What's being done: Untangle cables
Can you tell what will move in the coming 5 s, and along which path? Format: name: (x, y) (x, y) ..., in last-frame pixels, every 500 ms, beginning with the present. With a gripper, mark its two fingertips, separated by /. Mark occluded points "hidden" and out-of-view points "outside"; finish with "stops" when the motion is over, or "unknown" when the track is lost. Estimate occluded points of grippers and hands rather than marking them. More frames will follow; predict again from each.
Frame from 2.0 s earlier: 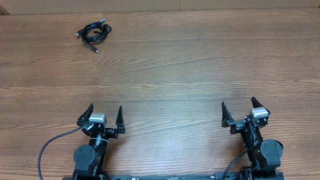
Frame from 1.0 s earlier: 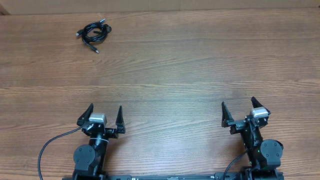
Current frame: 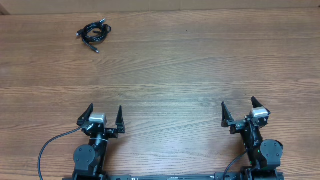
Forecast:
robot's left gripper: (94, 105)/(120, 107) (94, 105)/(120, 107) (94, 105)/(120, 107) (94, 105)/(120, 107) (94, 105)/(120, 107) (94, 105)/(120, 107) (94, 105)/(120, 107) (94, 105)/(120, 107) (86, 100)/(115, 101) (69, 107)/(101, 106) (72, 88)/(106, 86)

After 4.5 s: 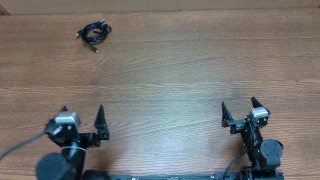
black coiled cable bundle: (94, 34) (94, 34) (94, 34) hidden (94, 34) (94, 34) (94, 34) (96, 34) (109, 46) (116, 54) (117, 58)
robot's left gripper: (69, 107)/(101, 106) (72, 88)/(106, 86) (100, 81)/(126, 78) (121, 81)/(121, 81) (73, 62)/(90, 53) (87, 57)/(90, 55) (90, 53)/(97, 49) (94, 51)/(94, 50) (117, 68)/(117, 68) (113, 62)/(113, 62) (130, 63)/(131, 63)

